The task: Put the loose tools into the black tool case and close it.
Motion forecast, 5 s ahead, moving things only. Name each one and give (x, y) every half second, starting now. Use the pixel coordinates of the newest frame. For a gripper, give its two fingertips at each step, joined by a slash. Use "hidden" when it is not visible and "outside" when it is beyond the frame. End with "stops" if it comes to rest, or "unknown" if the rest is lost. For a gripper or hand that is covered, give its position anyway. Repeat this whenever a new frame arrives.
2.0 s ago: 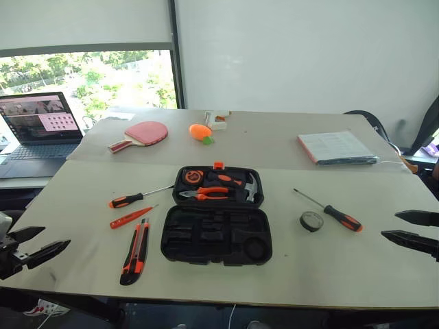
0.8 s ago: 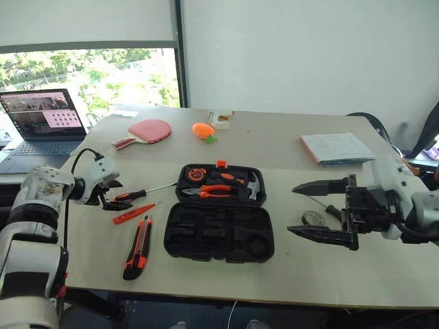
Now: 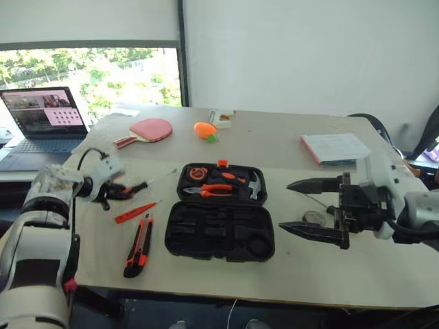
black and orange screwdriver: (141, 186) (212, 195) (212, 209) (212, 209) (212, 209) (213, 210) (213, 210) (213, 210) (209, 210) stops
left gripper: (128, 189)/(132, 196) (191, 194)/(194, 203) (194, 207)/(195, 214) (199, 200)/(198, 217) (213, 206)/(213, 211) (214, 207)/(213, 211) (215, 208)/(214, 212) (227, 171)/(224, 188) (234, 156)/(231, 182) (236, 155)/(230, 183) (230, 152)/(225, 182)
right gripper: (286, 187)/(279, 224) (288, 197)/(280, 232) (290, 199)/(280, 234) (291, 199)/(280, 234) (291, 201)/(280, 235) (291, 202)/(280, 235) (292, 204)/(281, 236) (364, 221)/(342, 241) (416, 220)/(388, 236) (363, 205)/(343, 219) (349, 209)/(336, 219)

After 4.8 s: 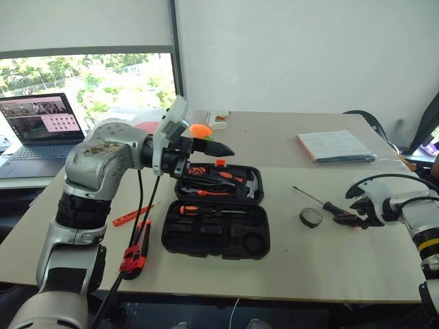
black and orange screwdriver: (333, 212) (339, 206) (271, 207) (231, 211) (234, 217) (235, 219) (235, 219) (234, 219) stops
left gripper: (235, 154)/(228, 182) (224, 151)/(219, 180) (209, 156)/(206, 185) (200, 158)/(200, 188) (202, 156)/(203, 186) (204, 155)/(205, 185) (206, 153)/(206, 184) (206, 153)/(206, 184) (206, 154)/(206, 184) (205, 156)/(204, 186) (199, 157)/(198, 188)
right gripper: (350, 207)/(333, 219) (348, 212)/(342, 217) (280, 208)/(276, 214) (237, 209)/(234, 214) (239, 205)/(237, 217) (239, 204)/(237, 218) (230, 219)/(229, 224) (229, 219)/(228, 224) (227, 211)/(226, 216) stops

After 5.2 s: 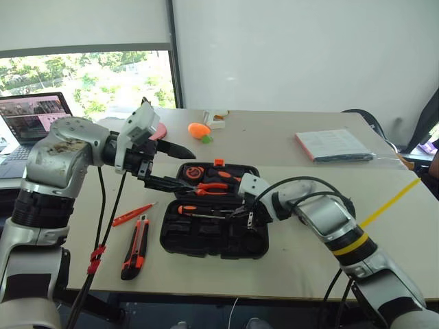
orange voltage tester pen: (135, 213) (135, 213) (135, 213) (135, 213) (135, 213) (135, 213) (135, 213) (139, 208) (140, 188) (193, 206) (196, 222)
left gripper: (196, 158)/(195, 188) (191, 160)/(190, 190) (177, 171)/(176, 201) (119, 197)/(126, 223) (56, 219)/(71, 244) (119, 191)/(126, 214) (132, 200)/(139, 221) (140, 204)/(143, 211) (141, 184)/(143, 192) (191, 203)/(191, 210) (195, 218)/(193, 226)
right gripper: (227, 215)/(226, 219) (226, 215)/(224, 219) (231, 206)/(230, 211) (251, 197)/(251, 201) (261, 182)/(258, 221) (261, 193)/(257, 233) (263, 193)/(255, 231) (261, 195)/(254, 234) (278, 209)/(268, 244) stops

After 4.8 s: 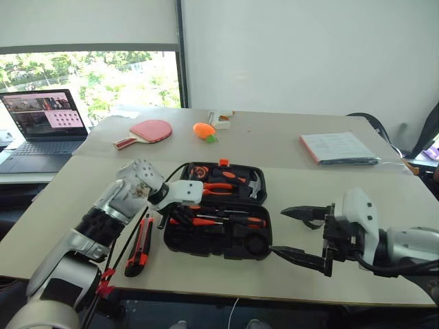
left gripper: (193, 218)/(192, 225) (196, 219)/(195, 226) (196, 219)/(195, 227) (193, 219)/(192, 227) (193, 209)/(188, 236) (193, 209)/(191, 219) (196, 216)/(195, 221) (198, 213)/(197, 219) (197, 214)/(195, 219) (195, 215)/(193, 220) (192, 217)/(190, 223)

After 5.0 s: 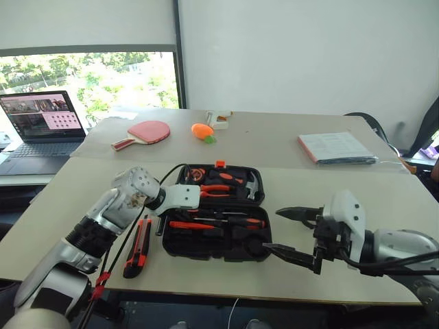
left gripper: (192, 217)/(190, 223) (193, 218)/(191, 223) (194, 219)/(192, 224) (191, 220)/(189, 225) (187, 222)/(185, 226) (191, 220)/(189, 225) (198, 219)/(195, 224) (198, 221)/(196, 225) (191, 223)/(189, 227) (190, 225)/(188, 229) (194, 227)/(192, 232)

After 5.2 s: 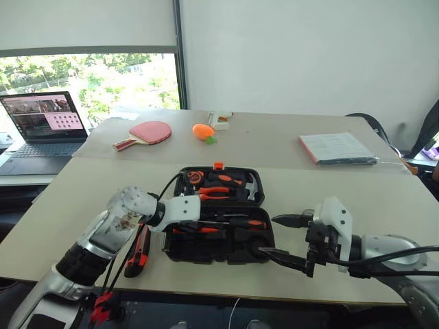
left gripper: (196, 228)/(194, 233) (200, 236)/(198, 241) (200, 221)/(198, 227) (198, 227)/(196, 233) (196, 233)/(194, 239) (198, 224)/(195, 229) (194, 221)/(192, 227) (124, 205)/(137, 228) (124, 230)/(145, 241) (145, 227)/(157, 237) (145, 228)/(158, 238)
right gripper: (271, 219)/(258, 249) (270, 220)/(257, 250) (270, 221)/(256, 250) (270, 221)/(256, 251) (270, 222)/(257, 252) (268, 220)/(256, 250) (268, 217)/(255, 247) (264, 202)/(258, 239) (254, 209)/(252, 247) (252, 210)/(245, 249) (246, 210)/(237, 249)

